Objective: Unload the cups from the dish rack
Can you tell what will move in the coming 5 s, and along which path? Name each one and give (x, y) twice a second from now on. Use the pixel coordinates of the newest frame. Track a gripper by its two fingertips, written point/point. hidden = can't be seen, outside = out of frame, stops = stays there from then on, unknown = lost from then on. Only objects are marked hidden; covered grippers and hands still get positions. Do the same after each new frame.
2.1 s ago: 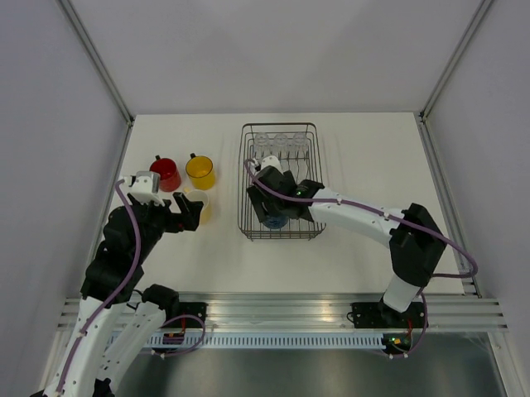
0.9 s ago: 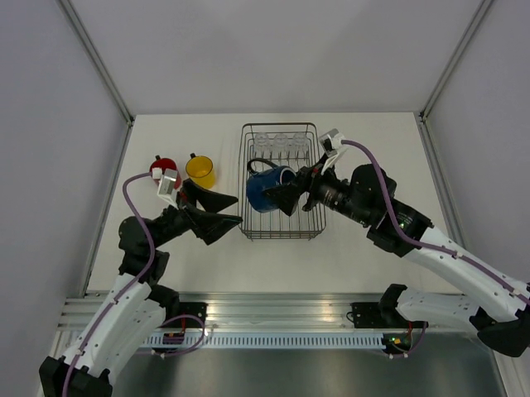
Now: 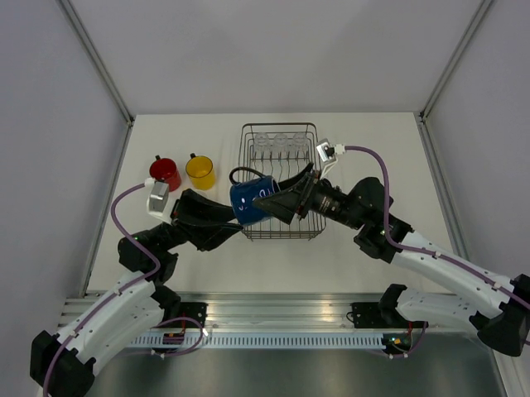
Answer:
dark blue mug: (253, 198) (245, 205) (247, 201) (237, 190) (189, 183) (159, 198) (158, 203) (156, 204) (159, 205) stops
robot's left gripper: (245, 209)/(243, 223) (248, 211)/(247, 219) (247, 215)/(247, 215) (242, 206)/(242, 206) (203, 176)/(203, 176) (176, 191)/(176, 191) (172, 197)/(172, 197) (169, 198)/(170, 198) (173, 201)/(173, 201) (173, 203)/(177, 201) (158, 194)/(180, 185)
robot's right gripper: (255, 200)/(262, 190) (245, 208)/(253, 197) (246, 206)/(255, 193) (269, 191)/(286, 179) (288, 190)/(311, 180) (290, 197)/(314, 184) (293, 205)/(315, 188) (298, 210)/(320, 190) (300, 212)/(321, 191) (301, 213)/(322, 190) (296, 206)/(319, 188)

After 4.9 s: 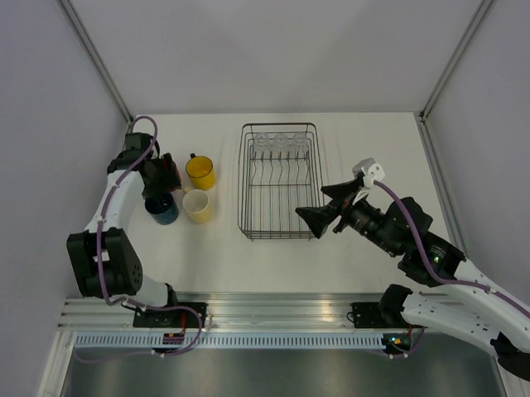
clear glass: (262, 142) (262, 142) (262, 142) (262, 142) hidden hidden hidden hidden (272, 123) (293, 144) (304, 167)
robot's left gripper: (160, 195)/(180, 187) (173, 180)/(202, 176) (225, 150)/(253, 150) (246, 133)/(272, 136) (252, 134)/(273, 137) (251, 137)/(269, 139) (256, 140)/(269, 142) (256, 132)/(270, 133) (260, 110)/(274, 111) (289, 136)/(294, 135) (303, 160)/(303, 158)
robot's right gripper: (297, 207)/(320, 188) (302, 195)/(333, 188) (337, 199)/(371, 198) (339, 200)/(372, 198) (330, 204)/(362, 199) (327, 204)/(359, 199) (326, 204)/(358, 198) (324, 204)/(356, 198) (313, 195)/(344, 191) (293, 194)/(317, 184) (292, 185)/(305, 176)

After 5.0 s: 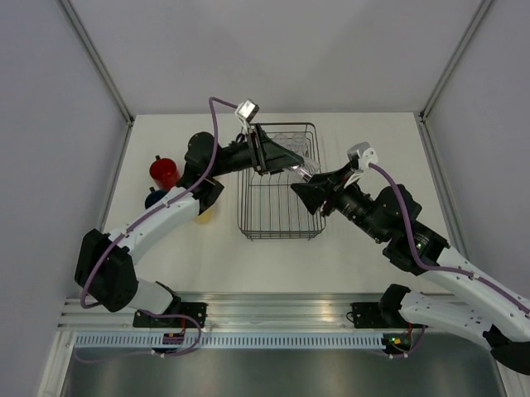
clear glass: (305, 169) (305, 171) (309, 169) hidden hidden (349, 172) (351, 177) stops
robot's left gripper: (304, 162)/(303, 159) (304, 166)/(302, 160) (297, 169)/(301, 161) (243, 161)/(266, 156) (220, 181)/(247, 181) (216, 193)/(244, 194) (216, 194)/(244, 195) (227, 189)/(255, 190) (250, 156)/(278, 160) (268, 133)/(294, 139) (267, 130)/(289, 136)
robot's right gripper: (293, 184)/(304, 176) (296, 178)/(296, 178) (299, 179)/(299, 179) (319, 162)/(319, 162) (341, 162)/(341, 162) (342, 178)/(342, 178) (343, 178)/(348, 177) (347, 153)/(377, 154) (364, 161)/(393, 168) (361, 178)/(389, 182) (360, 181)/(388, 184)

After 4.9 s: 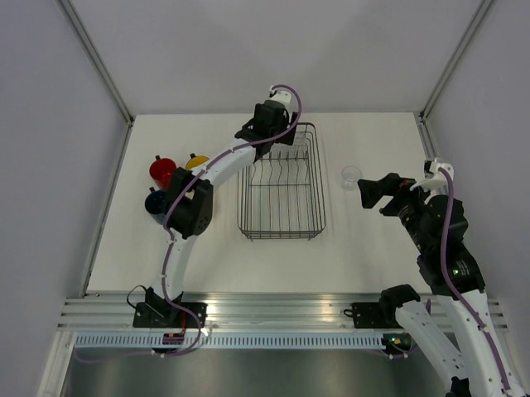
clear glass: (281, 142) hidden hidden hidden (292, 124) (307, 147) (317, 158) (324, 164) (322, 164) (337, 163) hidden
robot's left gripper: (267, 127)/(290, 133) (270, 136)/(291, 142) (275, 139)/(288, 143) (273, 135)/(286, 139) (275, 110)/(290, 113) (297, 135)/(306, 134) (313, 148)/(313, 144) (321, 159)/(322, 154) (320, 163)/(321, 153) (288, 154)/(307, 148) (252, 179)/(274, 181)
robot's right gripper: (361, 180)/(389, 183) (359, 182)/(387, 184) (358, 183)/(385, 185) (356, 184)/(383, 186) (344, 184)/(368, 183) (326, 183)/(344, 177) (321, 177)/(330, 172) (320, 171)/(322, 169) (322, 169)/(322, 169) (339, 166)/(339, 166) (371, 158)/(371, 158)

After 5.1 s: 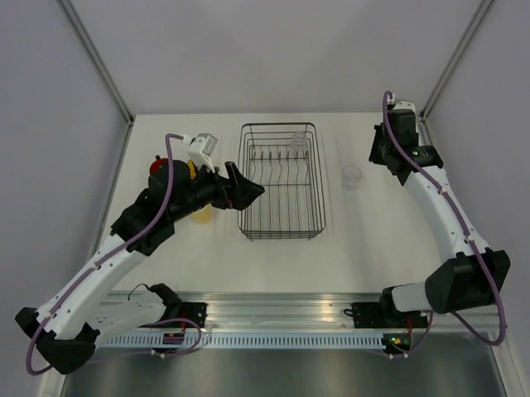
clear glass: hidden (382, 169) (377, 179) stops
robot's left gripper: (239, 184)/(262, 188) (215, 209)/(240, 218) (208, 217)/(234, 226) (207, 216)/(233, 226) (207, 216)/(233, 226) (211, 208)/(239, 216) (239, 164)/(268, 166) (276, 132)/(303, 137) (287, 130)/(311, 138) (286, 134)/(307, 140) (293, 136)/(306, 140)
robot's right gripper: (378, 154)/(379, 154) (375, 170)/(375, 170) (370, 178)/(370, 178) (368, 180)/(369, 180) (367, 179)/(370, 179) (369, 161)/(385, 163) (355, 161)/(382, 166) (359, 173)/(383, 173) (354, 178)/(377, 177) (351, 179)/(373, 178) (348, 181)/(370, 179)

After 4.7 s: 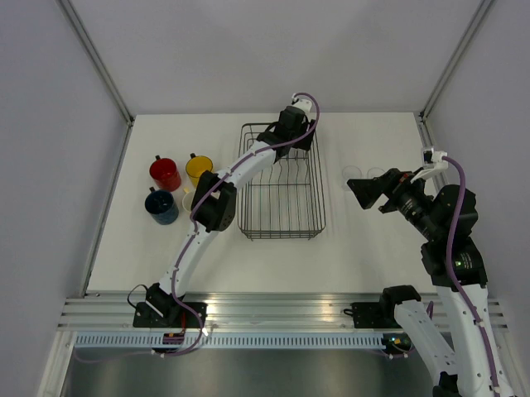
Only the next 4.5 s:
clear glass: hidden hidden (297, 118) (300, 126) (302, 144) (302, 161) (304, 163) (316, 154) (366, 160) (398, 168)
robot's left gripper: (290, 134)/(309, 140) (293, 136)/(305, 140) (292, 111)/(306, 115) (290, 110)/(304, 112) (296, 141)/(305, 140) (295, 152)/(301, 148) (295, 155)/(300, 151) (280, 156)/(293, 147) (246, 160)/(269, 157) (202, 190)/(229, 192)
robot's right gripper: (350, 180)/(372, 178) (347, 182)/(370, 179) (350, 182)/(372, 178) (332, 177)/(347, 177) (318, 171)/(323, 168) (308, 167)/(308, 164) (301, 167)/(301, 166) (307, 164)/(307, 163) (362, 158)/(362, 158) (394, 163)/(395, 163)

